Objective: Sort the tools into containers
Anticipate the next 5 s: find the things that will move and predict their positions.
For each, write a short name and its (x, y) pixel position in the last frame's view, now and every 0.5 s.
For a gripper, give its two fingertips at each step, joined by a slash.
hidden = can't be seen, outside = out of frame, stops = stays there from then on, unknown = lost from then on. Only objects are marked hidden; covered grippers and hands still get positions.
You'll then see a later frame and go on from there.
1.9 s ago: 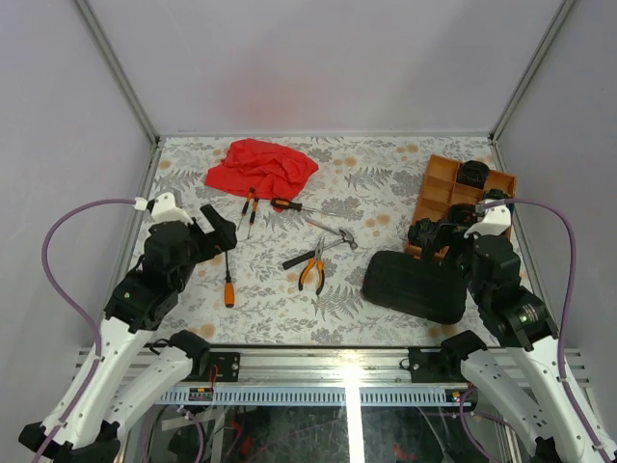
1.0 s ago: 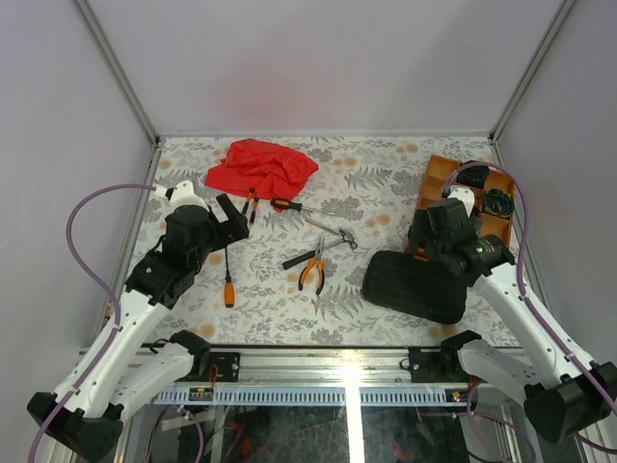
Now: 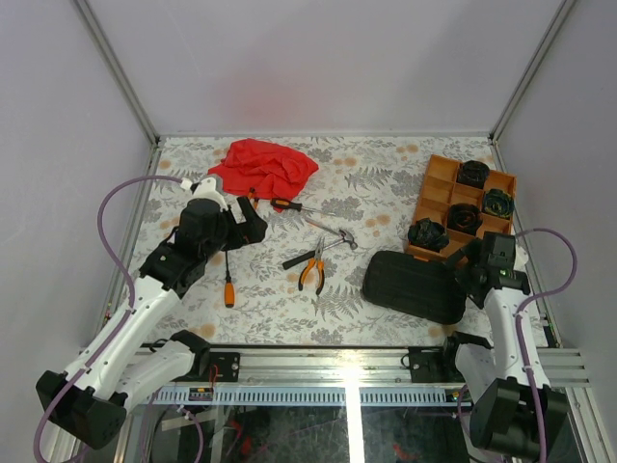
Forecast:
black tool case: (415, 287) (382, 279) (349, 276) (338, 274) (337, 274) (337, 274) (337, 274) (339, 275) (338, 281) (324, 288) (322, 289)
orange-handled pliers: (313, 268) (313, 268) (295, 262) (287, 259) stops
small claw hammer: (321, 250) (320, 250) (308, 245) (302, 243) (302, 242) (302, 242) (302, 242) (302, 242) (302, 241) (307, 240) (308, 240)
robot's left gripper: (232, 230)/(264, 223) (228, 222)/(261, 216) (235, 221)/(265, 214) (229, 224)/(259, 214) (246, 257)/(275, 247) (274, 278)/(303, 270) (280, 277)/(308, 268) (294, 279)/(321, 272) (297, 270)/(323, 262) (307, 254)/(333, 249) (291, 233)/(323, 230)
robot's right gripper: (447, 266)/(469, 292) (419, 261)/(435, 285) (374, 274)/(395, 290) (366, 270)/(394, 275) (357, 246)/(386, 243) (356, 239)/(383, 236) (356, 245)/(383, 242) (349, 262)/(373, 258) (348, 273)/(367, 270) (338, 295)/(355, 292) (357, 273)/(381, 274)

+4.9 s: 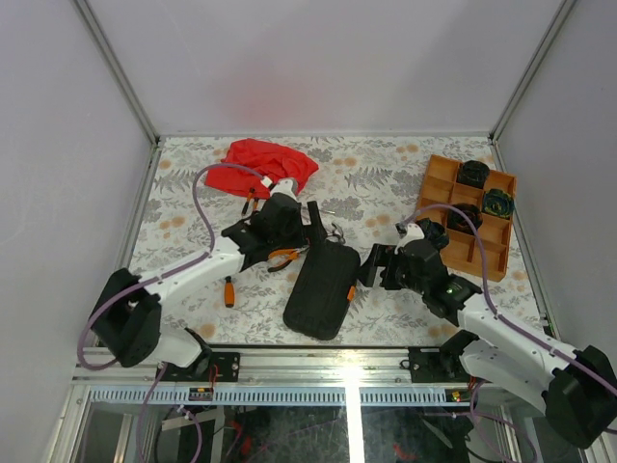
black tool case: (322, 289) (322, 289) (322, 289) (322, 289) (322, 289) (321, 282) (319, 275) stops
robot's left gripper: (293, 236)/(325, 233) (287, 252)/(318, 251) (290, 266)/(321, 267) (293, 269)/(321, 270) (298, 279)/(319, 280) (302, 270)/(319, 271) (285, 255)/(314, 254) (273, 246)/(304, 242) (273, 250)/(304, 246) (274, 254)/(304, 250) (287, 260)/(314, 259)
robot's right gripper: (355, 273)/(379, 273) (362, 277)/(386, 282) (361, 280)/(385, 285) (355, 278)/(377, 281) (350, 287)/(367, 293) (340, 279)/(352, 286) (336, 260)/(356, 265) (353, 268)/(375, 274) (357, 270)/(380, 277) (356, 275)/(379, 284) (354, 270)/(373, 279)

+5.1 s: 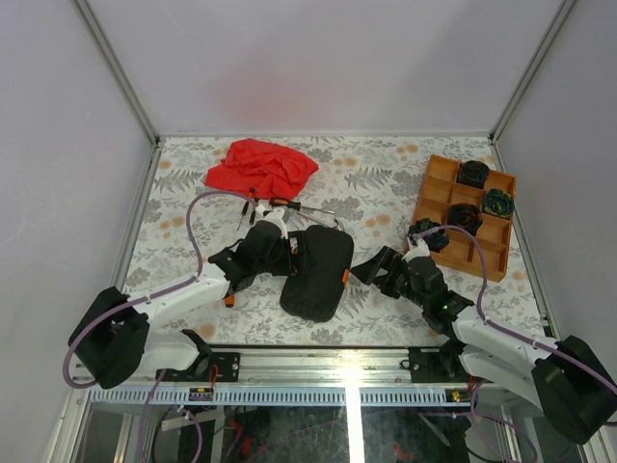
black tool case: (317, 273) (321, 273) (325, 273) (326, 271) (329, 269) (328, 267) stops
robot's left gripper: (291, 262)/(316, 262) (295, 269)/(311, 269) (300, 266)/(311, 265) (294, 265)/(312, 263) (301, 261)/(316, 259) (303, 262)/(318, 260) (302, 259)/(316, 257) (302, 258)/(316, 256) stops
robot's right gripper: (352, 269)/(371, 278) (344, 275)/(360, 285) (340, 273)/(350, 285) (341, 272)/(347, 284) (344, 272)/(351, 284) (350, 267)/(363, 280) (346, 263)/(353, 275) (344, 264)/(351, 275) (342, 265)/(349, 275) (343, 265)/(351, 275) (347, 263)/(359, 272)

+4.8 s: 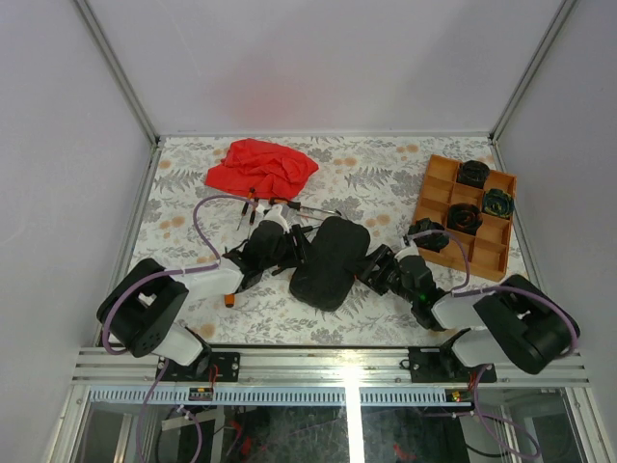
black tool case: (330, 263) (334, 264) (336, 266) (337, 268) stops
orange-handled pliers: (289, 258) (289, 258) (291, 260) (293, 262) (298, 265) stops
robot's left gripper: (305, 255)/(319, 253) (309, 259)/(322, 257) (312, 262)/(325, 260) (312, 264)/(326, 262) (305, 269)/(328, 268) (313, 271)/(335, 271) (315, 270)/(333, 269) stops
robot's right gripper: (346, 264)/(356, 273) (353, 263)/(363, 269) (352, 260)/(368, 266) (354, 261)/(372, 269) (355, 267)/(375, 276) (348, 268)/(366, 278) (353, 266)/(370, 275) (362, 267)/(381, 279) (355, 268)/(372, 280) stops

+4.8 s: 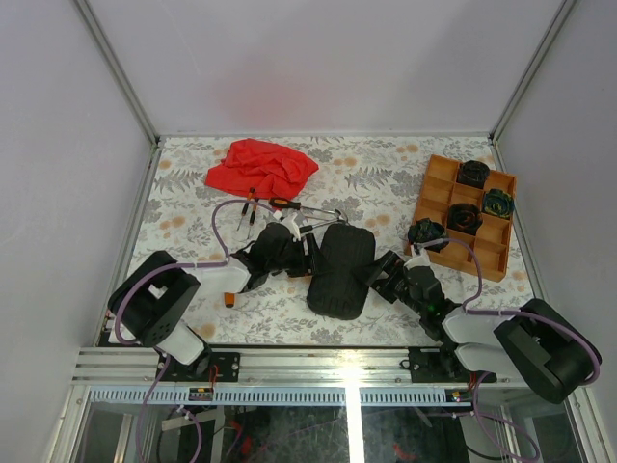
black tool case: (341, 272) (338, 270) (335, 268) (333, 265) (331, 262) (333, 264) (334, 266) (336, 268) (336, 268) (337, 267) (336, 263)
robot's left gripper: (317, 267)/(331, 265) (311, 266)/(329, 264) (310, 265)/(326, 263) (310, 265)/(326, 263) (308, 261)/(324, 259) (313, 265)/(328, 263) (314, 267)/(328, 264) (311, 265)/(323, 262) (311, 264)/(320, 262) (312, 264)/(320, 262) (310, 259)/(318, 256)
robot's right gripper: (353, 268)/(368, 280) (353, 267)/(365, 273) (357, 266)/(374, 276) (345, 265)/(361, 276) (347, 258)/(355, 267) (352, 263)/(364, 269) (359, 261)/(371, 266) (359, 267)/(373, 274) (358, 264)/(371, 273) (356, 264)/(368, 276) (354, 256)/(360, 268)

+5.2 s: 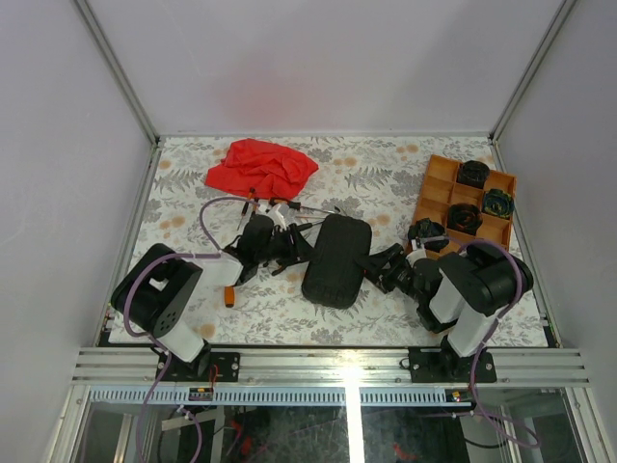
black tool case: (336, 260) (339, 262) (341, 262) (344, 261) (344, 261) (341, 262) (336, 264) (332, 267) (328, 271) (325, 275) (320, 279)
robot's left gripper: (312, 256)/(320, 254) (313, 258)/(324, 255) (313, 263)/(327, 260) (312, 265)/(327, 262) (312, 268)/(327, 265) (314, 269)/(324, 267) (313, 270)/(319, 269) (313, 269)/(315, 269) (302, 273)/(304, 272) (299, 274)/(302, 274) (296, 278)/(302, 277)
robot's right gripper: (354, 258)/(361, 269) (355, 261)/(363, 271) (356, 255)/(369, 262) (353, 251)/(369, 254) (348, 250)/(368, 250) (342, 252)/(363, 249) (335, 254)/(357, 250) (329, 256)/(351, 251) (321, 263)/(343, 255) (315, 266)/(337, 257) (305, 271)/(327, 260)

